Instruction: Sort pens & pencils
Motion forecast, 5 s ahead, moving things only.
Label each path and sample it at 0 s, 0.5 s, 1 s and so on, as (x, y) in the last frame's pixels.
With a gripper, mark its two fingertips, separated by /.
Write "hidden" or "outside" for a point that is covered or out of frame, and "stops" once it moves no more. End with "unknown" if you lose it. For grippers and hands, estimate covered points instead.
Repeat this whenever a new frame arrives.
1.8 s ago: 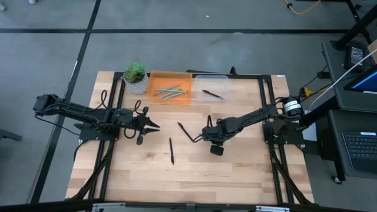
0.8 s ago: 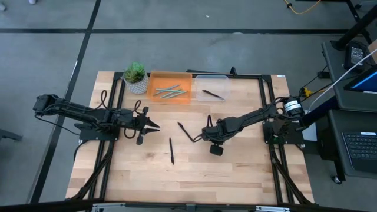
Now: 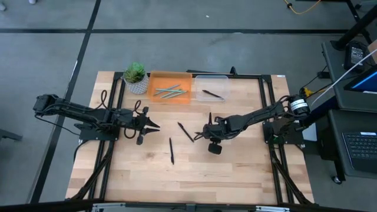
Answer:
black pen: (207, 135) (205, 126) (211, 121) (216, 116) (219, 108) (221, 98) (221, 90) (218, 90) (214, 91) stops
robot's right gripper: (211, 138)/(211, 137) (210, 129)/(210, 128) (215, 120)/(215, 119) (218, 117)/(218, 116) (219, 112)/(219, 111) (220, 99)/(220, 98) (222, 91)/(222, 90) (214, 87)/(215, 87) (214, 93)/(215, 92) stops

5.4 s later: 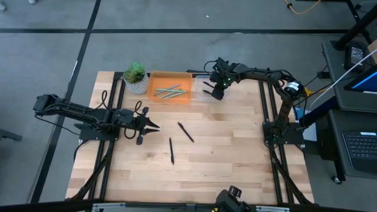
robot's left gripper: (160, 128)/(160, 131) (160, 128)/(159, 131) (160, 128)/(159, 131) (160, 124)/(160, 127) (161, 120)/(161, 123) (170, 122)/(169, 125) (173, 122)/(171, 125) (179, 123)/(177, 126) (182, 128)/(180, 130) (183, 125)/(181, 127) (185, 125)/(182, 127)
robot's right gripper: (215, 90)/(216, 89) (214, 91)/(215, 89) (213, 94)/(214, 92) (206, 96)/(207, 94) (204, 104)/(205, 100) (205, 109)/(205, 105) (213, 112)/(213, 108) (220, 113)/(220, 110) (220, 116)/(220, 112) stops

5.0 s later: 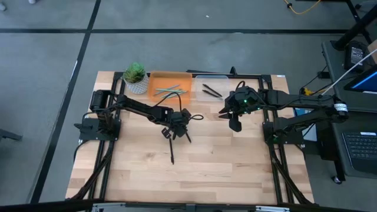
black pen: (186, 131) (186, 131) (186, 131) (186, 131) (193, 130) (204, 127) (213, 121) (217, 118) stops
robot's left gripper: (185, 125)/(182, 127) (184, 127)/(182, 129) (183, 130)/(181, 132) (181, 131)/(181, 132) (185, 130)/(185, 131) (188, 122)/(188, 122) (190, 124)/(190, 124) (188, 125)/(188, 125) (186, 125)/(186, 125) (174, 119)/(174, 119) (170, 117)/(170, 117)
robot's right gripper: (219, 117)/(219, 114) (219, 117)/(219, 114) (219, 117)/(219, 114) (218, 118)/(218, 115) (218, 119)/(218, 115) (218, 120)/(218, 116) (219, 124)/(219, 120) (219, 127)/(220, 124) (218, 116)/(220, 113) (215, 117)/(218, 113) (216, 119)/(219, 115)

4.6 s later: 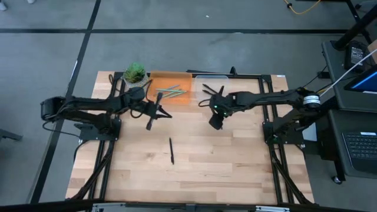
black pen: (217, 118) (217, 118) (217, 118) (217, 118) (217, 118) hidden hidden (209, 104) (219, 102) (223, 98) (224, 88)
robot's right gripper: (214, 117)/(217, 113) (216, 119)/(219, 115) (216, 121)/(220, 117) (215, 122)/(218, 119) (216, 123)/(219, 120) (218, 121)/(218, 121) (211, 119)/(211, 118) (211, 108)/(212, 107) (219, 104)/(220, 103) (222, 100)/(222, 99) (223, 89)/(223, 88)

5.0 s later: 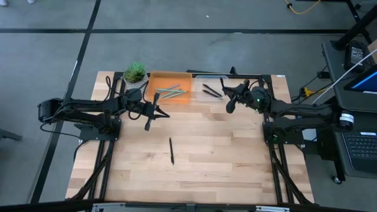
black pen: (224, 88) (216, 81) (213, 85) (214, 88) (215, 91) stops
robot's left gripper: (170, 117)/(170, 117) (170, 117)/(170, 117) (170, 115)/(170, 115) (170, 115)/(170, 115) (170, 115)/(170, 115) (170, 115)/(170, 115) (170, 116)/(170, 116) (170, 118)/(170, 118) (169, 126)/(169, 126) (167, 133)/(167, 133) (170, 136)/(170, 136)
robot's right gripper: (223, 89)/(223, 88) (216, 82)/(216, 82) (215, 88)/(215, 87) (216, 90)/(217, 90) (218, 93)/(218, 92) (218, 94)/(219, 93) (216, 93)/(218, 90) (208, 93)/(210, 90) (204, 95)/(205, 91) (204, 107)/(205, 102) (209, 118)/(211, 113)

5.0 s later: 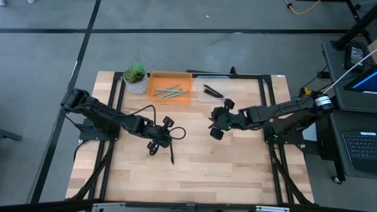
black pen: (171, 151) (171, 151) (171, 151) (171, 151) (171, 151) (171, 151) (176, 150) (176, 150) (178, 148) (180, 143) (181, 137)
robot's left gripper: (170, 136)/(170, 136) (171, 135)/(170, 136) (170, 136)/(168, 139) (171, 138)/(168, 141) (171, 141)/(168, 143) (174, 142)/(171, 144) (172, 144)/(169, 145) (171, 144)/(169, 145) (171, 144)/(171, 145) (177, 139)/(177, 139) (178, 131)/(178, 132)
robot's right gripper: (209, 118)/(211, 113) (208, 121)/(211, 116) (208, 121)/(210, 116) (207, 122)/(209, 117) (207, 123)/(209, 118) (207, 125)/(209, 120) (207, 128)/(209, 123) (207, 128)/(209, 123) (207, 128)/(209, 123) (208, 128)/(210, 123) (210, 128)/(213, 123)

